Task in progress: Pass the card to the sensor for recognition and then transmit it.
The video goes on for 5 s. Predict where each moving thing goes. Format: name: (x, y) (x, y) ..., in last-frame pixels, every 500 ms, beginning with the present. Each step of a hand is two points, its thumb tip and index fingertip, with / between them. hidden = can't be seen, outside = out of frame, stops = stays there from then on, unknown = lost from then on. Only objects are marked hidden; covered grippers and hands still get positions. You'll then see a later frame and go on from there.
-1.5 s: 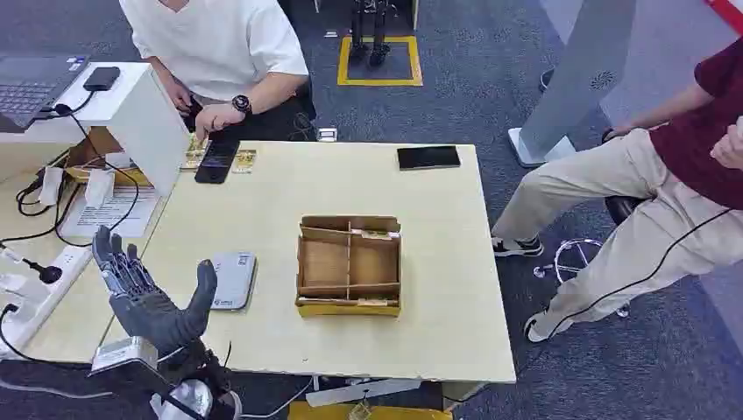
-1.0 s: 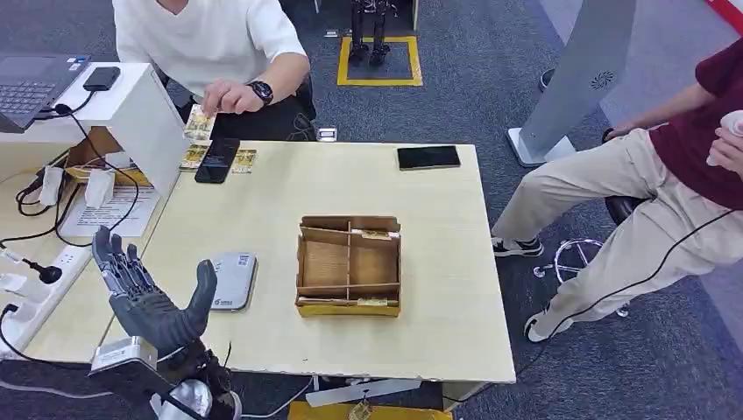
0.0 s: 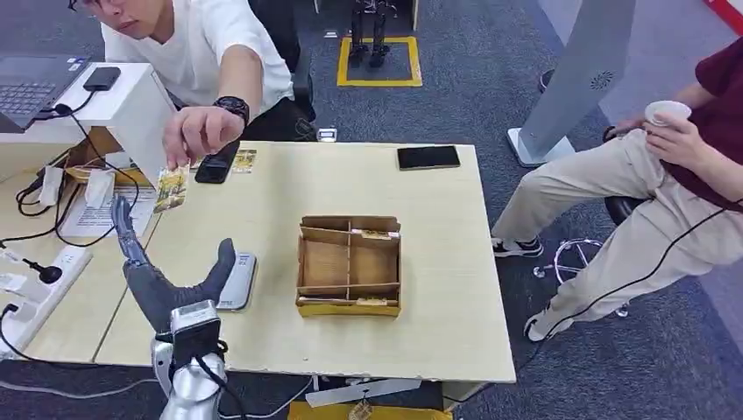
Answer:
yellow printed card: (172, 188) (180, 191) (188, 195) (192, 198) (178, 199) (160, 197) (167, 205) (188, 219) (198, 236) (187, 252) (182, 254)
robot hand: (226, 240)/(124, 204) (214, 231)/(146, 202) (202, 222)/(168, 199) (190, 213)/(185, 197) (176, 205)/(177, 197) (157, 205)/(157, 196) (158, 216)/(158, 208) (177, 230)/(179, 221) (191, 244)/(194, 236) (187, 256)/(189, 248) (183, 258)/(185, 249)
human hand with wristwatch on the left: (175, 160)/(172, 168) (185, 164)/(185, 173) (195, 168)/(198, 177) (214, 176)/(217, 186) (263, 193)/(260, 204) (291, 195)/(296, 201) stops
human hand with white controller on the right: (658, 115)/(643, 125) (652, 111)/(637, 122) (647, 107)/(632, 119) (643, 106)/(628, 118) (653, 113)/(637, 124) (668, 124)/(649, 133) (665, 139)/(646, 150) (653, 160)/(636, 168) (644, 179)/(627, 189) (644, 191)/(623, 205) (642, 189)/(620, 203)

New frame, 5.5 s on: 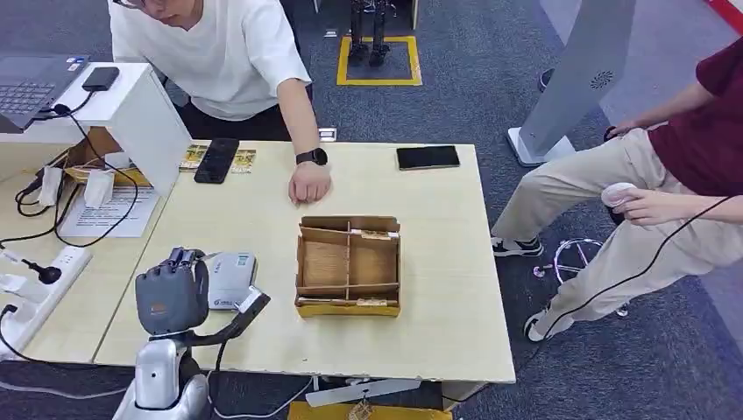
yellow printed card: (199, 261) (217, 275) (218, 282) (219, 286) (220, 286) (219, 284) (223, 275) (203, 219) (206, 177) (228, 152) (242, 155)
robot hand: (200, 261)/(202, 253) (219, 277)/(222, 268) (219, 284)/(222, 275) (219, 288)/(223, 281) (220, 292)/(224, 285) (220, 291)/(222, 284) (226, 279)/(229, 271) (200, 224)/(195, 215) (189, 186)/(167, 160) (194, 164)/(152, 111) (204, 175)/(140, 116)
human hand with wristwatch on the left: (291, 197)/(297, 201) (291, 197)/(297, 201) (291, 197)/(297, 201) (291, 197)/(297, 201) (291, 197)/(297, 201) (291, 197)/(297, 201) (291, 196)/(297, 200) (225, 176)/(233, 186) (202, 150)/(215, 173) (220, 123)/(239, 162) (234, 150)/(245, 159)
human hand with white controller on the right: (632, 191)/(613, 208) (632, 201)/(614, 216) (633, 204)/(616, 219) (633, 207)/(616, 222) (632, 207)/(616, 222) (633, 189)/(620, 203) (638, 135)/(625, 149) (620, 98)/(610, 114) (619, 77)/(611, 94) (633, 63)/(626, 79) (689, 85)/(678, 101)

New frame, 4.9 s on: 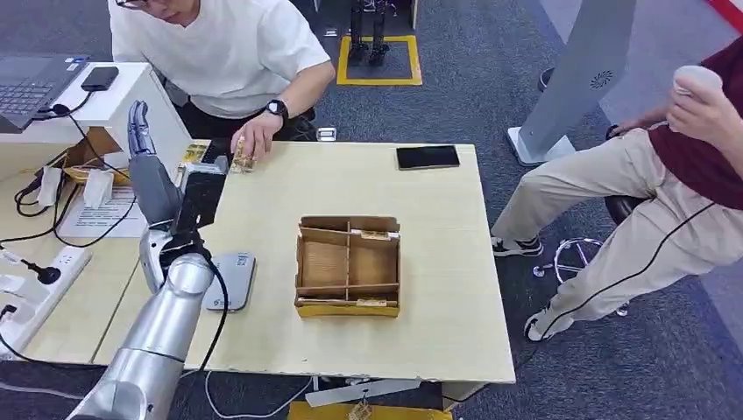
robot hand: (203, 165)/(143, 103) (209, 215)/(127, 167) (236, 275)/(162, 216) (280, 321)/(230, 247) (310, 338)/(284, 266) (320, 339)/(310, 273) (321, 330)/(335, 273) (319, 324)/(339, 270) (317, 318)/(335, 264) (315, 320)/(330, 268) (318, 310)/(327, 281)
human hand with wristwatch on the left: (233, 149)/(245, 158) (236, 154)/(243, 164) (235, 156)/(239, 171) (226, 197)/(228, 214) (213, 239)/(216, 259) (227, 235)/(234, 248) (275, 220)/(291, 223) (284, 217)/(302, 218) stops
human hand with white controller on the right: (680, 79)/(670, 94) (722, 110)/(709, 127) (734, 110)/(720, 129) (717, 100)/(705, 119) (690, 104)/(680, 120) (665, 111)/(659, 122) (653, 113)/(645, 124) (643, 122)/(636, 133) (635, 134)/(633, 146) stops

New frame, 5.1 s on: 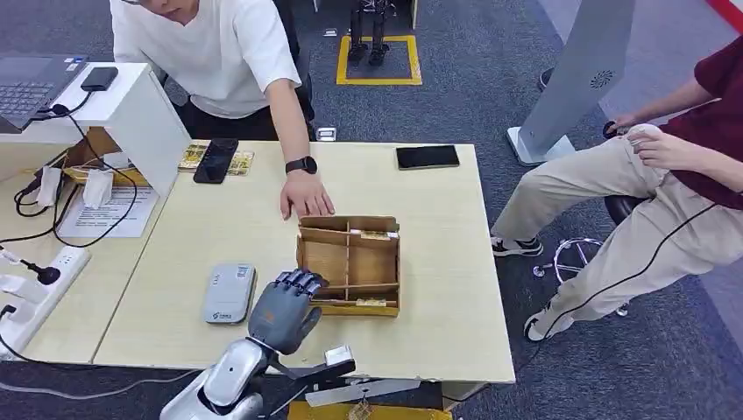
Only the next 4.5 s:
yellow printed card: (326, 303) (323, 304) (315, 297) (287, 248) (274, 210) (267, 192) (260, 197) (253, 189) (241, 166) (241, 165)
robot hand: (318, 309)/(326, 283) (316, 304)/(322, 297) (311, 296)/(312, 287) (272, 250)/(273, 239) (259, 213)/(259, 200) (255, 194)/(252, 182) (255, 201)/(249, 186) (264, 205)/(221, 174) (251, 201)/(167, 163) (233, 204)/(138, 165)
human hand with wristwatch on the left: (284, 217)/(302, 218) (284, 217)/(303, 219) (284, 217)/(303, 220) (278, 204)/(295, 218) (272, 186)/(292, 204) (272, 178)/(289, 194) (274, 189)/(280, 200) (262, 176)/(265, 185) (238, 153)/(244, 165) (236, 158)/(237, 173)
human hand with white controller on the right: (635, 135)/(633, 146) (635, 135)/(633, 146) (652, 102)/(646, 115) (657, 74)/(629, 83) (621, 77)/(595, 89) (598, 85)/(575, 96) (604, 79)/(577, 89) (639, 71)/(613, 78) (697, 69)/(676, 77) (727, 72)/(711, 91)

